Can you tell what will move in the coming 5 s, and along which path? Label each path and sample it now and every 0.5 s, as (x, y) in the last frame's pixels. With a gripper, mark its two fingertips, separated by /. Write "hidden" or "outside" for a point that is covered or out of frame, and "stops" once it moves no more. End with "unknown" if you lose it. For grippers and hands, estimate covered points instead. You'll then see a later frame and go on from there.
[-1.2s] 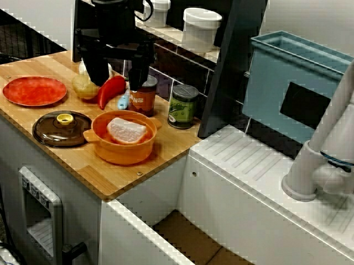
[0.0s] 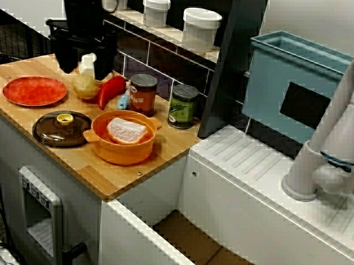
dark glass lid with yellow knob: (63, 129) (63, 129) (63, 129) (63, 129) (63, 129) (63, 129) (63, 129) (63, 129) (63, 128) (65, 126) (73, 116)
black robot gripper: (69, 72)/(100, 78) (67, 76)/(92, 84) (71, 81)/(88, 92) (73, 87)/(84, 100) (75, 95)/(80, 110) (69, 107)/(71, 124) (68, 112)/(68, 129) (67, 117)/(69, 129) (67, 119)/(70, 128) (69, 117)/(73, 124) (76, 105)/(80, 112)

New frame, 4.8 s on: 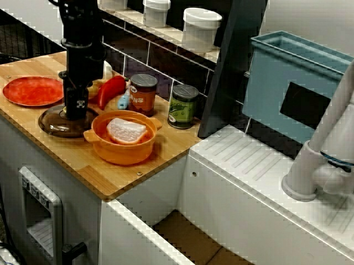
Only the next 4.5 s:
dark glass lid with yellow knob: (69, 121) (79, 108) (86, 100) (91, 93) (105, 90) (117, 97) (128, 104) (124, 113) (126, 116) (128, 118)
orange pot: (123, 137) (130, 139) stops
white bread slice: (127, 131) (135, 133) stops
black robot gripper: (72, 110)/(77, 118) (80, 98)/(85, 104) (85, 89)/(90, 95) (91, 82)/(96, 88) (104, 77)/(110, 84) (116, 85)/(122, 91) (128, 92)/(134, 99) (124, 101)/(130, 109) (126, 104)/(132, 112) (128, 107)/(135, 115)

